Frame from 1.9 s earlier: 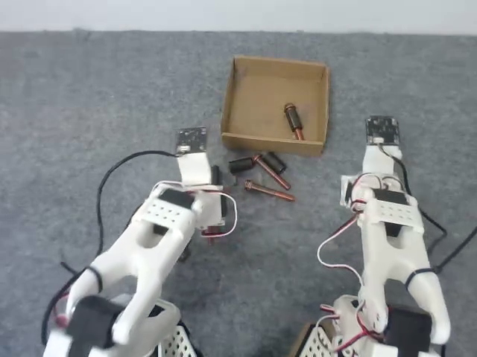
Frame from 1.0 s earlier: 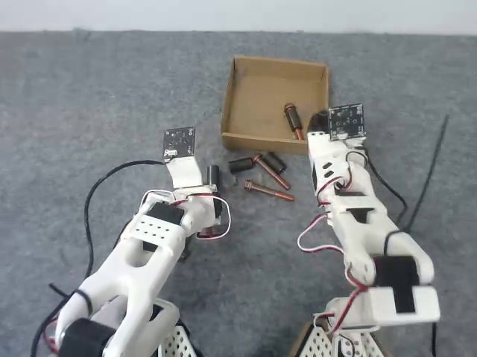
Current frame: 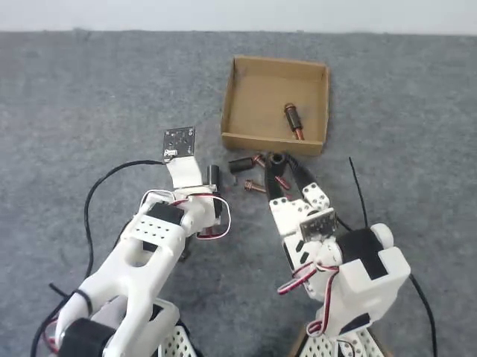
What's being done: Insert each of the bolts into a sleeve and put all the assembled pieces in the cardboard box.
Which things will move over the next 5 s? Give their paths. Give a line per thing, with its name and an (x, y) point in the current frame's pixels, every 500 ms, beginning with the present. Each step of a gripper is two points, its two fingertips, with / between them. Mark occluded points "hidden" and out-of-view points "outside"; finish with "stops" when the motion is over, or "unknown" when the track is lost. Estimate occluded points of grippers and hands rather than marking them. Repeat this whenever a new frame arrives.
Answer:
black sleeve: (277, 163) (267, 171) (261, 175) (258, 177) (256, 178) (256, 178) (256, 178) hidden hidden hidden hidden
copper bolt: (204, 213) (206, 209) (209, 155) (211, 116) (231, 133) (236, 145) (241, 150) (247, 144) (250, 152) (250, 163) (253, 168)
left gripper: (197, 198)/(206, 196) (199, 193)/(208, 191) (203, 146)/(213, 144) (206, 109)/(218, 107) (227, 125)/(238, 126) (232, 138)/(243, 140) (236, 142)/(248, 144) (243, 136)/(254, 138) (246, 144)/(257, 147) (246, 155)/(257, 158) (247, 161)/(259, 165)
right gripper: (269, 160)/(285, 157) (259, 170)/(275, 165) (252, 176)/(269, 169) stops

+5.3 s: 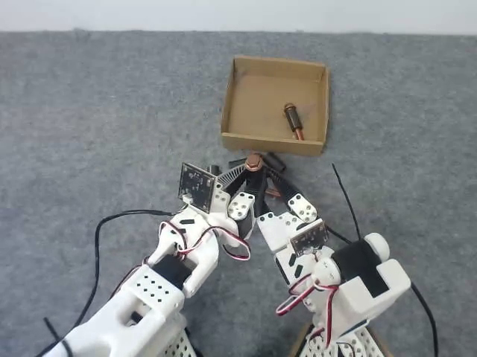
black sleeve: hidden (264, 177) (263, 177) (264, 177) (272, 167) (285, 150) (294, 132) (290, 106) (286, 86) hidden (308, 112)
copper bolt: (254, 172) (264, 178) (263, 178) (264, 178) (272, 168) (285, 152) (294, 134) (290, 110) (291, 92) (305, 108) (309, 118)
left gripper: (248, 165)/(260, 169) (252, 164)/(277, 178) (249, 162)/(268, 170) (227, 155)/(235, 158) (193, 164)/(200, 165) (159, 185)/(165, 186) (131, 202)/(137, 202) stops
right gripper: (250, 178)/(267, 171) (256, 176)/(273, 170) (256, 176)/(272, 170) (256, 176)/(272, 170) (263, 166)/(280, 160) (277, 148)/(294, 143) (286, 129)/(304, 125) (282, 104)/(298, 100) (283, 86)/(297, 83) (296, 101)/(310, 98) (300, 109)/(316, 106)

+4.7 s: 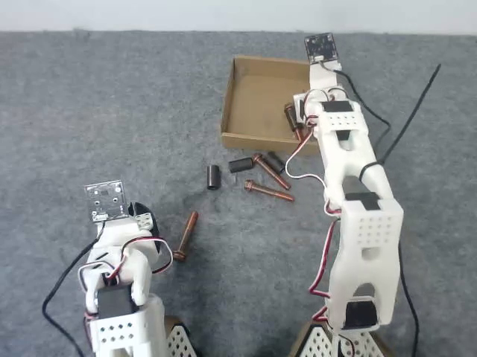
right gripper: (300, 109)/(314, 106) (300, 110)/(318, 106) (306, 107)/(325, 105) (315, 116)/(334, 115) (327, 133)/(345, 132) (315, 162)/(330, 158) (288, 201)/(298, 190) (261, 239)/(266, 222) (257, 245)/(256, 227) (258, 245)/(254, 226) (250, 222)/(247, 203)

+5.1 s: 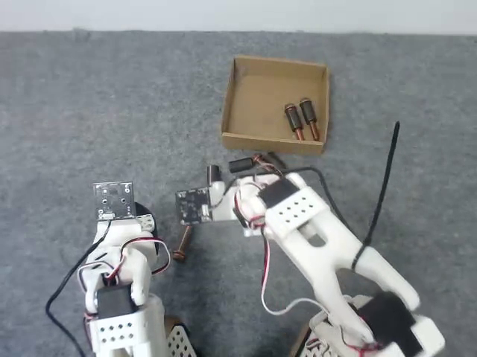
left gripper: (130, 203)/(136, 202) (130, 203)/(136, 202) (130, 203)/(136, 202) (130, 203)/(136, 202) (130, 203)/(136, 202) (130, 203)/(136, 202) (130, 203)/(136, 202) (130, 203)/(136, 202) (136, 202)/(142, 202) (159, 193)/(165, 193) (193, 173)/(199, 174)
right gripper: (248, 217)/(246, 199) (236, 186)/(234, 167) (241, 173)/(238, 156) (242, 172)/(239, 158) (252, 159)/(252, 146) (274, 151)/(280, 139) (304, 173)/(314, 163) (322, 216)/(333, 206) (335, 234)/(348, 228) (347, 231)/(361, 229) (348, 231)/(362, 230)

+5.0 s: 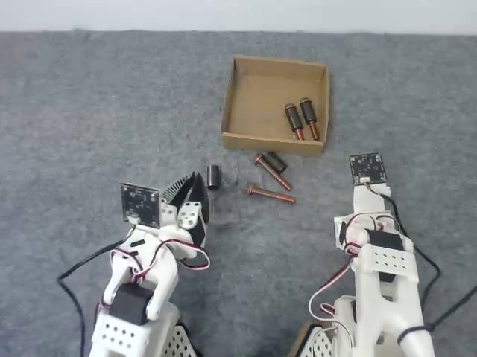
copper bolt: (270, 194) (270, 194) (270, 194) (270, 194) (270, 194) (270, 194) (252, 213) (247, 213) (248, 216) (249, 214) (237, 203)
left gripper: (193, 173)/(199, 174) (189, 140)/(196, 141) (208, 139)/(214, 135) (222, 161)/(230, 156) (235, 178)/(245, 172) (247, 195)/(260, 189) (243, 196)/(252, 193) (244, 195)/(253, 196) (246, 197)/(255, 198) (247, 196)/(256, 197) (232, 186)/(241, 185)

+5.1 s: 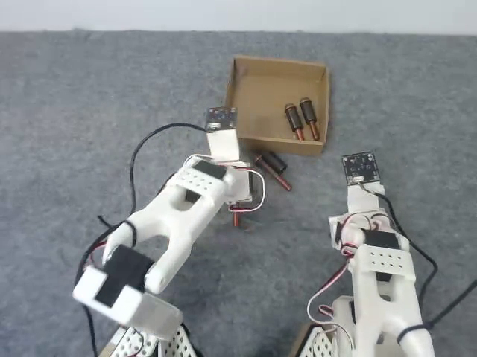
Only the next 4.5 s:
black sleeve: hidden (343, 164) (345, 127) (330, 127) (315, 127) (313, 142) (310, 157) (308, 170) stops
copper bolt: (235, 201) (231, 193) (231, 193) (231, 193) (231, 193) (232, 183) (233, 173) (237, 161) (249, 142) (262, 123)
left gripper: (229, 184)/(238, 183) (224, 177)/(233, 176) (224, 177)/(233, 176) (224, 177)/(233, 176) (224, 177)/(233, 176) (225, 167)/(234, 165) (226, 156)/(235, 155) (230, 145)/(239, 143) (243, 128)/(253, 126) (257, 111)/(267, 108)
right gripper: (342, 225)/(356, 222) (335, 160)/(350, 158) (336, 121)/(354, 120) (321, 123)/(339, 121) (306, 124)/(324, 121) (304, 139)/(322, 137) (302, 154)/(319, 152) (300, 167)/(317, 164) stops

